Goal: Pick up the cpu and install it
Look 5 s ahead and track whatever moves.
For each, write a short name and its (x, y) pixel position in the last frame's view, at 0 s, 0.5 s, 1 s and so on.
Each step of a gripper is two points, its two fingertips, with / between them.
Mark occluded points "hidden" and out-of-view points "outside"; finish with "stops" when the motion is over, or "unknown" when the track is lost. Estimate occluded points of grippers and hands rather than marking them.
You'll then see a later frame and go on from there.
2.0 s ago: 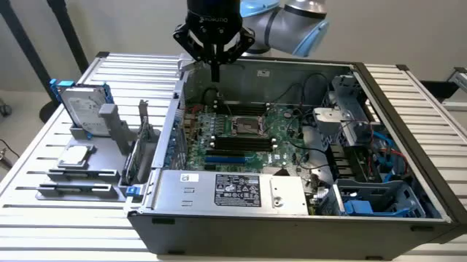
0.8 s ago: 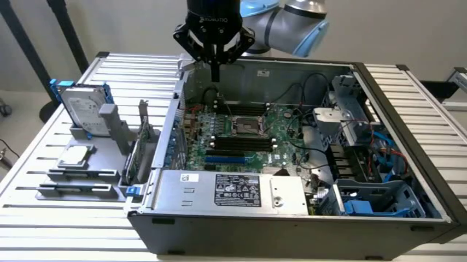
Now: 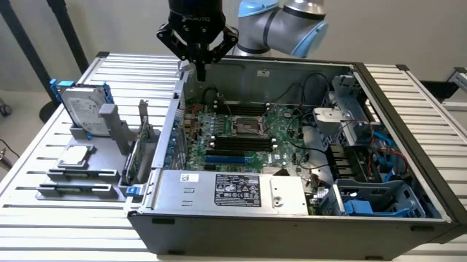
gripper: (201, 79)/(200, 79) (188, 78)/(188, 78) (176, 78)/(175, 78) (164, 79)/(163, 79) (151, 80)/(151, 80) (139, 81)/(139, 81) (127, 83)/(127, 83) (116, 85)/(115, 85) (104, 87)/(104, 87) (93, 89)/(93, 89) (82, 91)/(82, 91)

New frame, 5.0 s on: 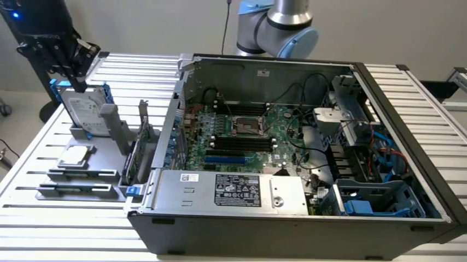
gripper: (82, 91)/(82, 91) (71, 92)/(71, 92) (60, 94)/(60, 94) (53, 95)/(53, 95) (53, 95)/(53, 95) (53, 95)/(53, 95) (54, 95)/(52, 95) (59, 95)/(48, 94) (64, 96)/(43, 95) (66, 100)/(44, 99) (67, 105)/(46, 104)

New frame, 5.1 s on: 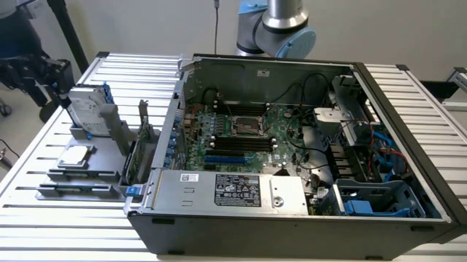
gripper: (67, 106)/(46, 105) (67, 113)/(45, 111) (68, 118)/(46, 116) (70, 121)/(47, 120) (73, 124)/(48, 123) (75, 128)/(50, 127) (76, 131)/(52, 130) (78, 134)/(54, 133) (80, 137)/(56, 136) (82, 140)/(58, 139) (83, 142)/(60, 142)

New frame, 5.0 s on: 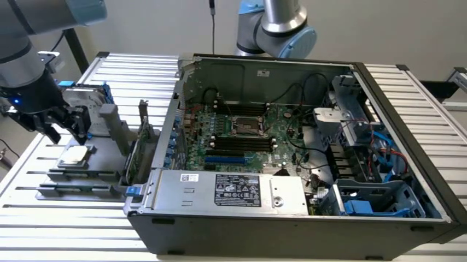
gripper: (83, 142)/(60, 142) (85, 145)/(62, 144) (85, 147)/(62, 147) (86, 150)/(63, 149) (86, 152)/(63, 151) (87, 153)/(64, 152) stops

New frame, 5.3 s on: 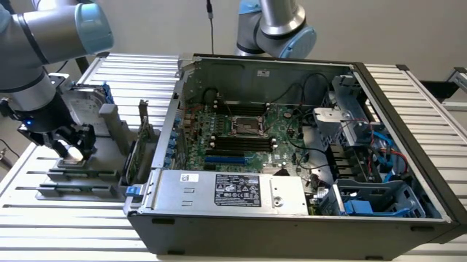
silver square CPU: (74, 155) (74, 155) (74, 154) (72, 153) (68, 148) (63, 142) (59, 135) (55, 128) (55, 120) (59, 112) (64, 103)
gripper: (88, 156)/(66, 155) (87, 156)/(68, 155) (87, 156)/(67, 155) (86, 155)/(66, 154) (83, 151)/(63, 149) (79, 144)/(58, 143) (75, 137)/(53, 136) (71, 130)/(50, 129) (71, 122)/(49, 121) (74, 114)/(51, 113) (80, 106)/(56, 104)

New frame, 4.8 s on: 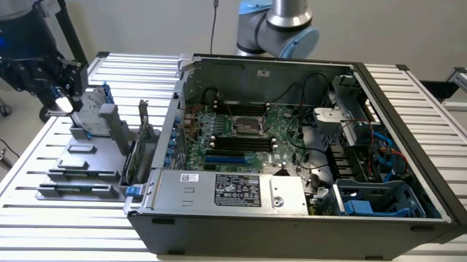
silver square CPU: (61, 107) (68, 98) (76, 89) (87, 85) (100, 82) (114, 82) (128, 81) (142, 80) (156, 79) (169, 76) (182, 74)
gripper: (78, 109)/(54, 107) (84, 100)/(60, 99) (92, 91)/(67, 90) (103, 86)/(77, 84) (115, 84)/(89, 82) (129, 84)/(102, 82) (142, 83)/(116, 81) (156, 83)/(130, 81) (169, 81)/(143, 80) (182, 80)/(157, 78) (195, 77)/(170, 75)

